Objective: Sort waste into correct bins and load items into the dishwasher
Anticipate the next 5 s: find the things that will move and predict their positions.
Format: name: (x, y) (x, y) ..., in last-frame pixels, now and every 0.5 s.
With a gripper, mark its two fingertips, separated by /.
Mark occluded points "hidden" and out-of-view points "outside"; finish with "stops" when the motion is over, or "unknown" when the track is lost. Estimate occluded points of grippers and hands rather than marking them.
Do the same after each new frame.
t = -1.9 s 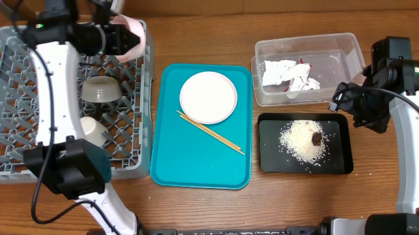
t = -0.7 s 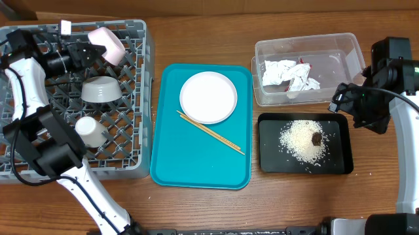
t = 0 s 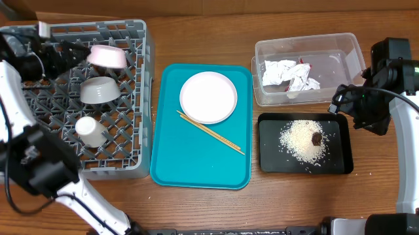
wooden chopstick: (210, 132) (210, 132) (210, 132) (210, 132) (209, 133) (203, 138) (191, 136) (185, 134) (183, 134) (174, 117) (147, 106)
wooden chopstick: (211, 133) (211, 133) (211, 133) (211, 133) (210, 135) (204, 144) (194, 145) (182, 147) stops
robot's left gripper: (75, 60)/(90, 50) (91, 67)/(120, 55) (124, 100)/(158, 89) (172, 122)/(206, 114) (196, 140)/(225, 132) (198, 147)/(211, 143) (189, 139)/(191, 138) (186, 137)/(186, 137) (183, 138)/(183, 138) (175, 122)/(175, 122) (135, 94)/(135, 94)

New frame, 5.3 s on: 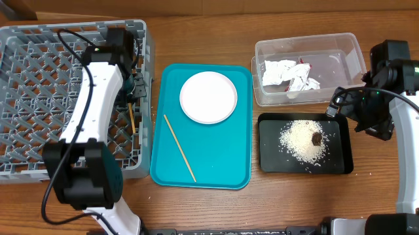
wooden chopstick: (129, 101) (132, 109) stops
wooden chopstick: (179, 148) (179, 148) (179, 148) (179, 148) (171, 138) (147, 98) (127, 97) (133, 108) stops
pale pink plate: (208, 97) (208, 97) (208, 97) (208, 97) (208, 97) (208, 97) (208, 97) (208, 97) (208, 97) (208, 97) (197, 103)
robot's left gripper: (128, 101)/(131, 100) (137, 107)/(151, 103) (168, 137)/(184, 133) (174, 146)/(178, 145) (173, 129)/(173, 129) (138, 90)/(138, 90) (118, 83)/(125, 82) (124, 87)/(136, 84) (189, 80)/(209, 86) (212, 106)/(230, 116) (212, 123)/(217, 126)

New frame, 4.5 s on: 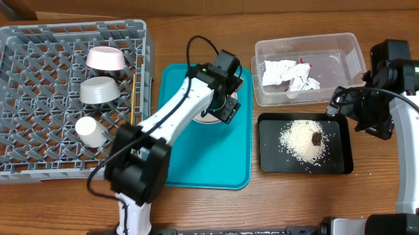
pale pink plate: (208, 97) (197, 103) (190, 99) (178, 71) (149, 60) (142, 70) (137, 76) stops
robot's left gripper: (212, 106)/(230, 116) (212, 123)/(217, 126) (214, 115)/(215, 116) (198, 69)/(198, 69) (162, 56)/(162, 56) (154, 62)/(154, 62) (132, 71)/(150, 65) (92, 93)/(125, 80) (94, 110)/(129, 98) (88, 129)/(126, 119) (85, 149)/(126, 140)
robot's right gripper: (330, 115)/(367, 130) (330, 114)/(367, 130) (330, 114)/(367, 130) (330, 114)/(367, 130) (330, 114)/(367, 130) (330, 114)/(367, 130) (330, 113)/(367, 129) (312, 81)/(345, 93) (292, 90)/(327, 95) (302, 99)/(338, 104) (312, 126)/(349, 131)

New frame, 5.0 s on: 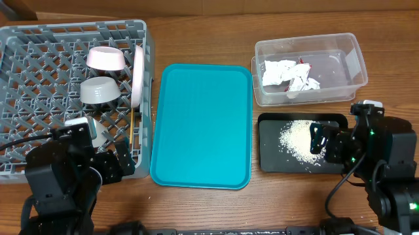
robot's left gripper: (85, 149)/(126, 140) (86, 150)/(127, 142) (86, 151)/(127, 142) (87, 151)/(128, 143) (87, 151)/(128, 143) (87, 151)/(128, 143) (87, 152)/(128, 143) (87, 152)/(128, 143) (98, 143)/(139, 140) (116, 131)/(153, 133) (124, 137)/(158, 138)
robot's right gripper: (312, 126)/(349, 131) (310, 126)/(347, 131) (312, 126)/(349, 131) (311, 126)/(347, 125) (309, 128)/(343, 125) (303, 133)/(337, 130) stops

